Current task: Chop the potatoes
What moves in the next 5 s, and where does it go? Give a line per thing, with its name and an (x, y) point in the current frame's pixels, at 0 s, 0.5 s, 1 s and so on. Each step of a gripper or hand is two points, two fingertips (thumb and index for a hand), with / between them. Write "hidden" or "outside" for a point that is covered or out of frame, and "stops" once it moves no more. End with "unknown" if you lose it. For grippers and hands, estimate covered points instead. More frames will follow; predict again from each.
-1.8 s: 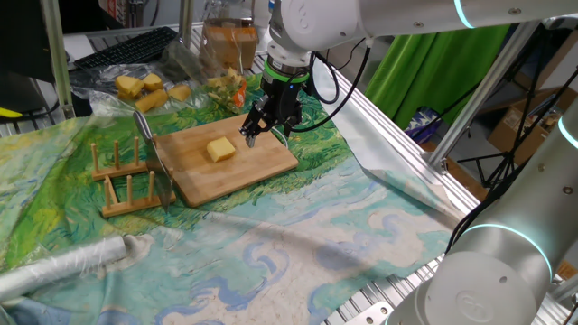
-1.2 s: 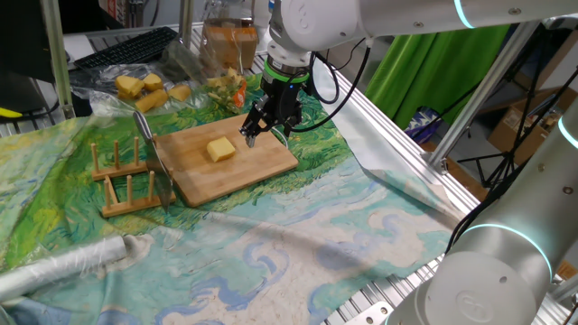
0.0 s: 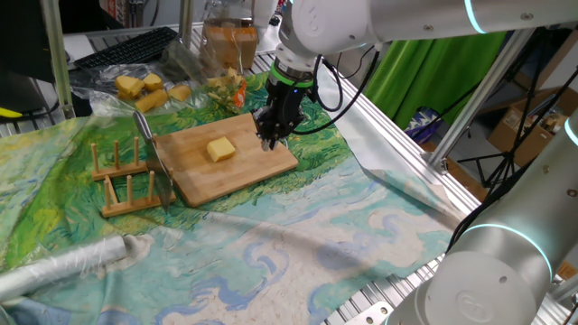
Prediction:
gripper: (263, 149)/(270, 148) (268, 151)/(268, 151) (267, 151)/(267, 151) (252, 156)/(252, 156) (240, 153)/(240, 153) (229, 153)/(229, 153) (220, 156)/(220, 156) (212, 161)/(212, 161) stops

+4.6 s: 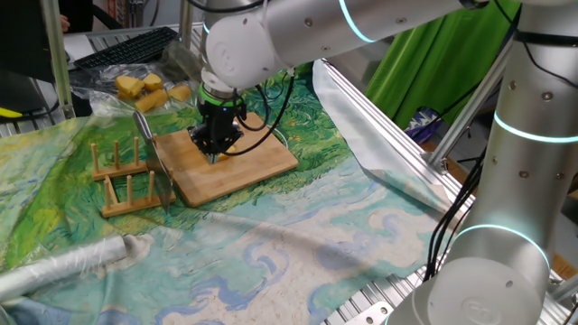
gripper: (211, 161)/(211, 161) (211, 162)/(211, 162) (210, 162)/(210, 162) (200, 158)/(200, 158) (186, 153)/(194, 153) (170, 147)/(187, 146) (157, 147)/(174, 147) (150, 155)/(167, 155) (147, 161)/(164, 161) (146, 165)/(163, 166) (145, 168)/(162, 169)

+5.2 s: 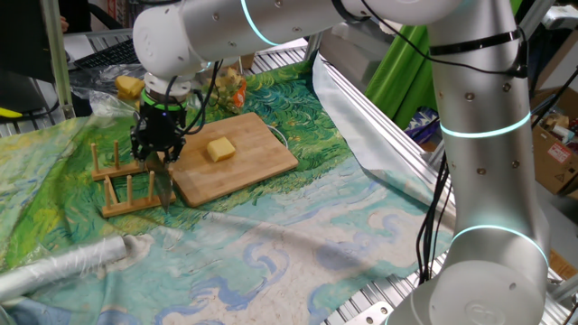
steel cleaver: (156, 166) (156, 166) (156, 166) (154, 166) (153, 165) (149, 161) (147, 147) (153, 123) (170, 107) (187, 106) (201, 115)
gripper: (144, 170)/(161, 171) (143, 171)/(160, 172) (142, 173)/(159, 174) (145, 175)/(155, 175) (149, 175)/(150, 175) (146, 171)/(146, 171) (145, 155)/(146, 155) (153, 135)/(154, 135) (170, 120)/(170, 120) (187, 114)/(188, 114) (204, 115)/(205, 115)

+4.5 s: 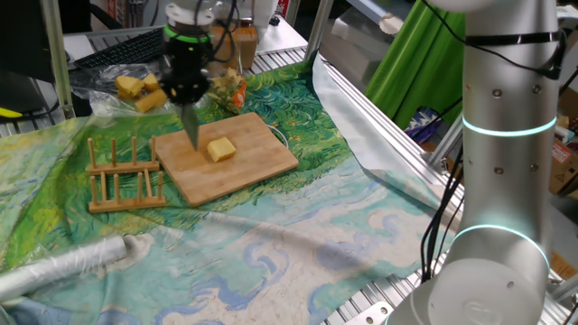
steel cleaver: (187, 106) (201, 115) (215, 124) (223, 131) (225, 139) (225, 141) (225, 142) (224, 142) (225, 142) (227, 140) (228, 138)
gripper: (181, 116)/(182, 116) (197, 114)/(198, 114) (212, 121)/(212, 121) (214, 133)/(215, 133) (216, 141)/(217, 141) (216, 143)/(217, 143) (216, 144)/(217, 144) (215, 144)/(216, 144) (215, 144)/(216, 144) (218, 143)/(219, 143) (219, 141)/(219, 141)

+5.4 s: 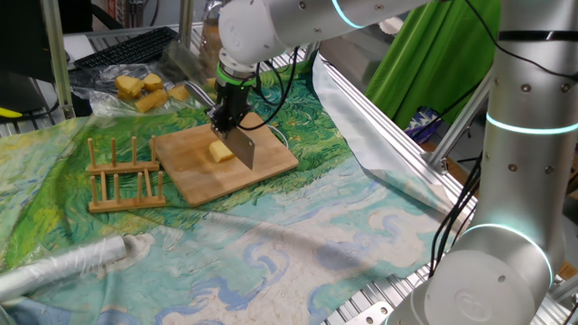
steel cleaver: (231, 135) (228, 136) (226, 136) (225, 136) (223, 136) (222, 136) (220, 136) (219, 136) (218, 136) stops
yellow potato chunk: (223, 150) (223, 150) (228, 148) (232, 145) (237, 143) (242, 141) (246, 139) (251, 136) (255, 134) (260, 132) (264, 130)
wooden peg rack: (126, 177) (126, 177) (128, 176) (131, 175) (133, 174) (136, 174) (138, 173) (141, 172) (143, 171) (146, 170) (148, 170)
wooden cutting board: (226, 158) (226, 158) (227, 157) (228, 156) (230, 154) (231, 153) (232, 152) (234, 151) (235, 149) stops
gripper: (222, 137)/(222, 137) (219, 140)/(219, 140) (211, 150)/(212, 150) (214, 148)/(214, 148) (222, 142)/(222, 142) (237, 134)/(237, 134) (248, 129)/(248, 129) (253, 127)/(254, 127) (252, 127)/(252, 127) (232, 135)/(232, 135) (206, 143)/(206, 143)

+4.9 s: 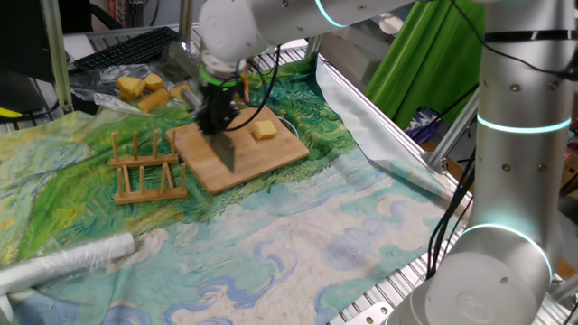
steel cleaver: (215, 136) (209, 139) (207, 140) (210, 138) (211, 127) (213, 122) (216, 121) (217, 122) (220, 120) (225, 120) (228, 119)
yellow potato chunk: (264, 130) (264, 130) (264, 130) (264, 130) (264, 130) (264, 130) (264, 130) (263, 131) (257, 133) (251, 137) hidden
human hand: outside outside outside outside (140, 73)/(156, 73) (187, 92)/(208, 94) (238, 116)/(264, 117) (249, 129)/(276, 128) (245, 132)/(270, 131) (241, 135)/(267, 134) (223, 121)/(238, 125)
gripper: (207, 142)/(207, 142) (199, 144)/(200, 144) (201, 144)/(201, 143) (204, 141)/(204, 140) (205, 129)/(206, 129) (207, 127)/(208, 127) (206, 124)/(207, 123) (205, 122)/(205, 122) (208, 120)/(208, 120) (210, 119)/(211, 119) (213, 118)/(214, 118)

